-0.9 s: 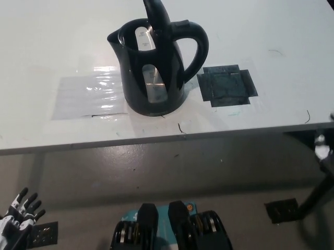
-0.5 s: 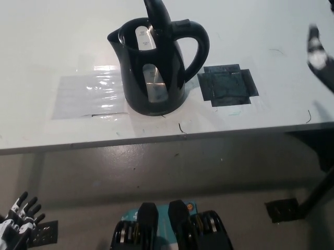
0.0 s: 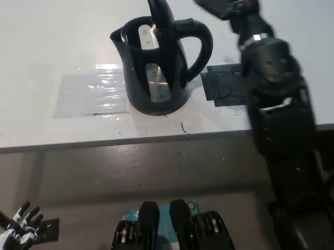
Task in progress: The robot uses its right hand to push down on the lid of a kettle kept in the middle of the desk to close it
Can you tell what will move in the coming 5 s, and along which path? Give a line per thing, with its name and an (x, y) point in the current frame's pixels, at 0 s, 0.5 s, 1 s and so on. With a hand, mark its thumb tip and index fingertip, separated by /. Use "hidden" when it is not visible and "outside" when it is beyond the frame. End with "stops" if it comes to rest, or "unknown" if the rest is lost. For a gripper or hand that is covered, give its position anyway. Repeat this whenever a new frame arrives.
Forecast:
black kettle lid: (161, 10) (157, 11) (155, 12) (150, 16) (145, 19) (142, 23) (143, 27) (144, 30) stops
left robot hand: (38, 230)/(28, 202) (48, 227)/(30, 207) (50, 228)/(33, 206) (51, 229)/(34, 207) (51, 230)/(36, 207) (57, 231)/(41, 207) (64, 233)/(48, 208) (64, 231)/(48, 207) (62, 231)/(46, 207) (61, 232)/(45, 208) (61, 233)/(44, 209)
right robot hand: (184, 0)/(209, 0) (132, 0)/(151, 0) (120, 0)/(139, 0) (122, 2)/(137, 0) (123, 1)/(140, 0) (113, 0)/(131, 0) (106, 0)/(121, 0) (106, 4)/(125, 0) (106, 10)/(126, 0) (109, 1)/(140, 0) (158, 7)/(189, 0)

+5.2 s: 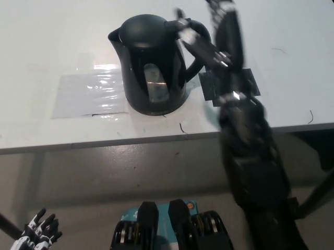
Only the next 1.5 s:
left robot hand: (61, 233)/(44, 209) (41, 231)/(28, 204) (42, 227)/(27, 200) (46, 220)/(28, 197)
right robot hand: (178, 9)/(208, 0) (297, 87)/(322, 48) (286, 122)/(305, 96) (296, 145)/(316, 113)

